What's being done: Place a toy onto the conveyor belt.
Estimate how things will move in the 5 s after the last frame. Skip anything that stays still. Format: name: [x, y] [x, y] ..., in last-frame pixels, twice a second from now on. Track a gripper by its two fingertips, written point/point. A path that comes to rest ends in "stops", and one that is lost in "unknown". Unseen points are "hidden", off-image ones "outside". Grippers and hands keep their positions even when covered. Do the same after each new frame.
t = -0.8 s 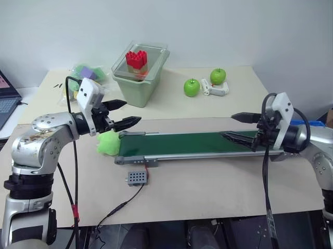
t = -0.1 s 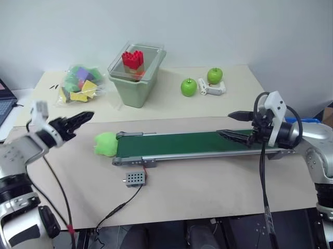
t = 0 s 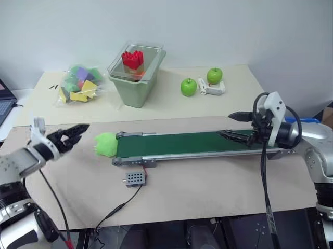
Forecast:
green plush toy: [107, 144] [108, 143] [110, 143] [111, 142] [102, 134] [97, 98] [117, 94] [133, 129] [135, 140] [151, 143] [178, 142]
left gripper: [85, 125]/[89, 125] [93, 128]/[95, 135] [102, 131]/[101, 144] [109, 135]/[107, 150] [99, 131]/[98, 137] [96, 97]/[97, 100] [112, 94]/[114, 97] [128, 129]/[130, 132] [131, 139]/[133, 143] [134, 134]/[136, 150] [129, 123]/[135, 141]
right gripper: [228, 116]/[217, 131] [231, 114]/[220, 130] [235, 112]/[223, 129] [239, 110]/[226, 128] [239, 112]/[226, 129] [232, 112]/[220, 130] [230, 113]/[219, 130] [229, 116]/[218, 133] [230, 115]/[218, 133] [232, 115]/[221, 132] [233, 114]/[223, 133]

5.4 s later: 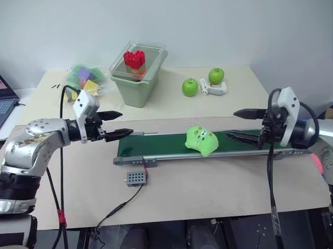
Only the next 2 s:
green plush toy: [201, 141] [233, 140] [263, 139] [281, 139] hidden
left gripper: [123, 114]/[134, 131] [128, 104]/[141, 118] [132, 101]/[145, 115] stops

